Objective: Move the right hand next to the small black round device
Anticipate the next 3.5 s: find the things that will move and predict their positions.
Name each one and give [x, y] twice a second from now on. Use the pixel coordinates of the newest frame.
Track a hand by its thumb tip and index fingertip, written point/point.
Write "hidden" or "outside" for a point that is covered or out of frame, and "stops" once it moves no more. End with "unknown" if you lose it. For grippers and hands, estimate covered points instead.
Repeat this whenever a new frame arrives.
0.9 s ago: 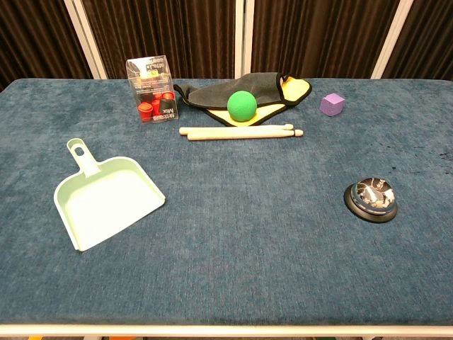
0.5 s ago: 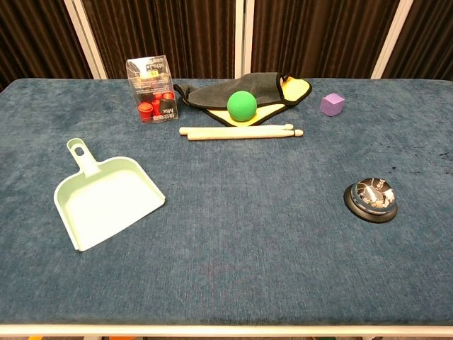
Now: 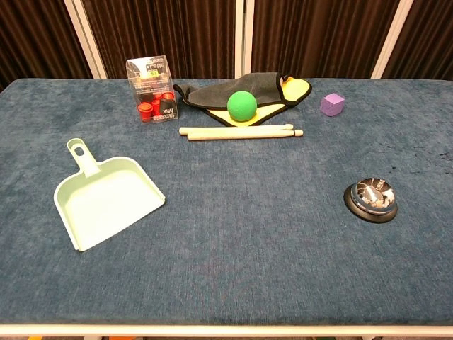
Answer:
right robot hand: outside outside [445, 196]/[400, 166] [431, 206]/[382, 175] [429, 208]/[381, 177] [427, 212]/[379, 177] [429, 200]/[381, 167] [430, 193]/[383, 161]

